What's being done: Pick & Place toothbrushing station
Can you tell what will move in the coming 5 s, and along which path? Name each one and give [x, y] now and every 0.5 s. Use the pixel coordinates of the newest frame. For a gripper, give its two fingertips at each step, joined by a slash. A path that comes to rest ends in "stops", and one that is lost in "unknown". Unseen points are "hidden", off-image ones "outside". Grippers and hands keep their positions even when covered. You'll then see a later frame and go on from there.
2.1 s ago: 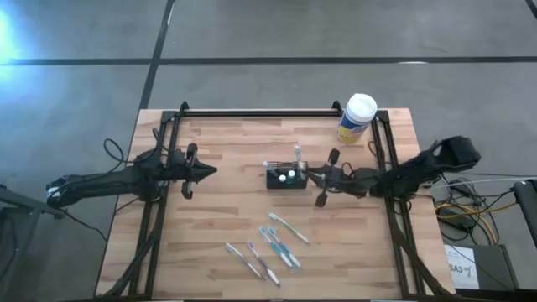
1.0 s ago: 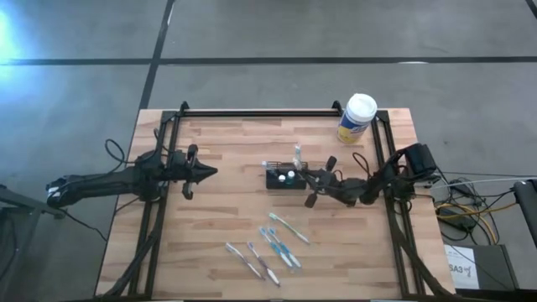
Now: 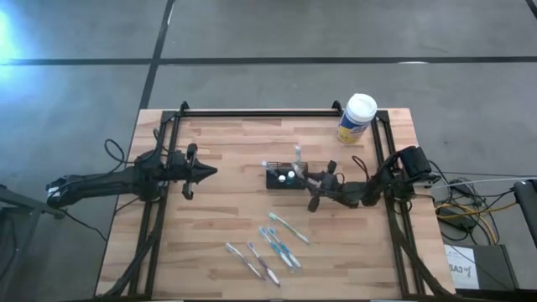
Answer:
robot's left gripper: [219, 171]/[219, 172] [219, 171]/[219, 172] [219, 171]/[219, 172] [219, 171]/[219, 172] [222, 178]/[222, 178] [229, 191]/[229, 191] [229, 188]/[229, 188] [228, 191]/[228, 192] [226, 198]/[226, 199] stops
robot's right gripper: [299, 177]/[301, 173] [305, 174]/[309, 166] [327, 179]/[328, 177] [338, 180]/[338, 180] [337, 171]/[337, 171] [337, 177]/[337, 177] [329, 195]/[329, 195] [311, 220]/[311, 219] [298, 239]/[300, 230] [300, 239]/[302, 229] [301, 233]/[301, 233]

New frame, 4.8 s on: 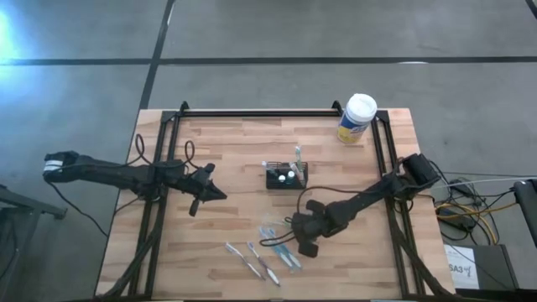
green and white toothbrush: [288, 227] [281, 220] [276, 213] [269, 206] [266, 200] [263, 199] [240, 190] [226, 184] [235, 180] [256, 175] [267, 172]
robot's left gripper: [227, 197]/[226, 197] [226, 199]/[226, 200] [233, 206]/[233, 207] [251, 185]/[247, 201] [262, 189]/[257, 208] [266, 197]/[264, 202] [248, 189]/[247, 191] [229, 180]/[229, 181] [245, 177]/[245, 179] [269, 176]/[269, 178] [276, 169]/[277, 170]
robot's right gripper: [301, 234]/[301, 232] [298, 227]/[298, 227] [283, 216]/[283, 215] [274, 207]/[275, 206] [269, 199]/[269, 199] [268, 200]/[269, 199] [271, 200]/[272, 193] [299, 194]/[299, 190] [320, 178]/[320, 178] [331, 178]/[331, 178] [333, 178]/[333, 178]

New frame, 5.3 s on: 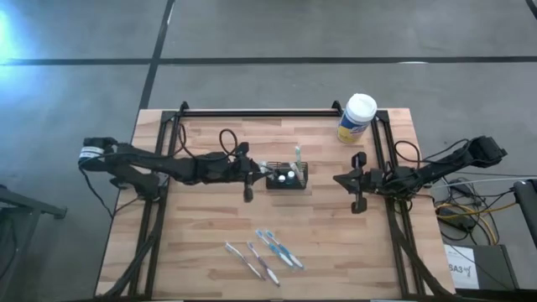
robot's left gripper: [272, 169]/[272, 171] [274, 173]/[274, 174] [277, 175]/[277, 176] [278, 177]/[278, 180] [277, 172]/[279, 184] [266, 177]/[264, 193] [228, 181]/[228, 183] [219, 184]/[219, 185] stops
robot's right gripper: [333, 178]/[333, 177] [333, 177]/[333, 177] [333, 177]/[333, 177] [333, 177]/[333, 177] [333, 177]/[333, 177] [332, 178]/[332, 178] [332, 178]/[332, 178] [332, 178]/[332, 178] [324, 182]/[324, 182] [308, 201]/[308, 201] [282, 240]/[282, 240]

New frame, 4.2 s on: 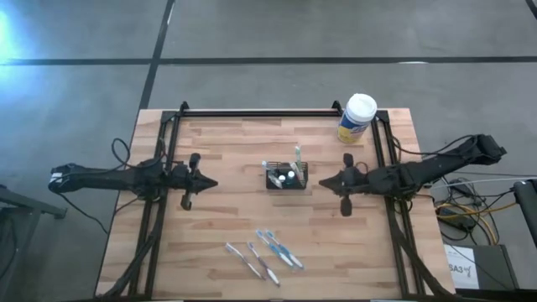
blue and white toothbrush: [285, 250] [285, 250] [285, 250] [285, 250] [285, 250] [285, 248] [287, 231] [299, 209] [320, 192] [336, 183] [340, 174]
robot's left gripper: [219, 185]/[219, 185] [219, 186]/[219, 186] [219, 187]/[219, 188] [219, 187]/[219, 187] [219, 187]/[219, 187] [219, 187]/[219, 187] [219, 187]/[219, 187] [219, 187]/[219, 187] [219, 186]/[219, 186] [219, 183]/[219, 183] [219, 173]/[219, 173]
robot's right gripper: [319, 183]/[319, 183] [299, 217]/[299, 217] [282, 240]/[282, 240] [276, 245]/[279, 238] [278, 247]/[280, 239] [279, 244]/[281, 240] [278, 236]/[278, 236] [297, 209]/[297, 209] [322, 190]/[322, 190] [336, 182]/[336, 182] [348, 171]/[348, 171]

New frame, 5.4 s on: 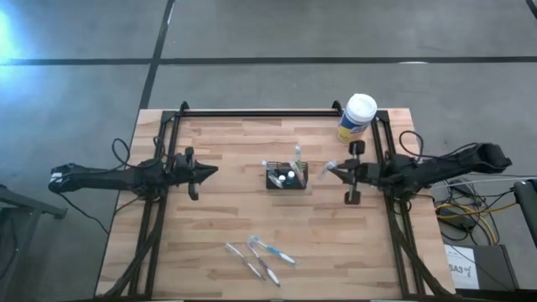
blue and white toothbrush: [326, 169] [313, 169] [300, 169] [295, 167] stops
robot's left gripper: [219, 170]/[219, 170] [219, 171]/[219, 172] [219, 171]/[219, 172] [219, 171]/[219, 172] [219, 171]/[219, 172] [219, 171]/[219, 172] [219, 172]/[219, 172] [219, 174]/[219, 174] [219, 182]/[219, 182] stops
robot's right gripper: [327, 168]/[327, 168] [310, 167]/[310, 167] [302, 166]/[302, 166] [298, 169]/[298, 169] [301, 171]/[301, 171] [302, 171]/[302, 169] [306, 169]/[311, 160] [303, 194]/[305, 185] [281, 240]/[282, 233] [273, 254]/[275, 244] [273, 258]/[276, 246]

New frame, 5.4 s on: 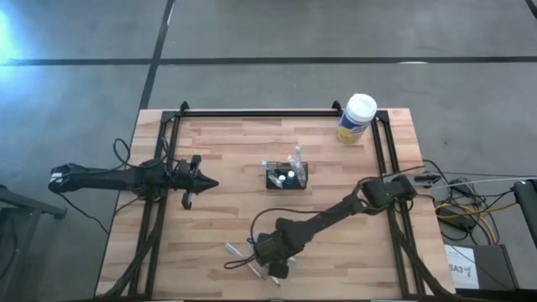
blue and white toothbrush: [273, 251] [273, 245] [284, 232] [311, 222] [328, 203] [328, 196] [314, 199] [300, 202] [292, 195] [291, 193] [289, 192]
robot's left gripper: [219, 185]/[219, 186] [219, 185]/[219, 185] [219, 185]/[219, 186] [219, 188]/[219, 189] [219, 186]/[219, 186] [220, 180]/[220, 181] [246, 175]/[244, 187] [272, 177]/[269, 191] [282, 180]/[279, 194] [289, 180]/[287, 194] [291, 180]/[288, 194]
robot's right gripper: [277, 255]/[278, 246] [278, 241]/[278, 240] [285, 233]/[285, 232] [303, 224]/[303, 223] [327, 202]/[327, 202] [330, 197]/[330, 196] [320, 198]/[320, 198] [295, 200]/[295, 199] [290, 195]/[291, 194] [288, 193]/[288, 192] [286, 192]/[286, 191]

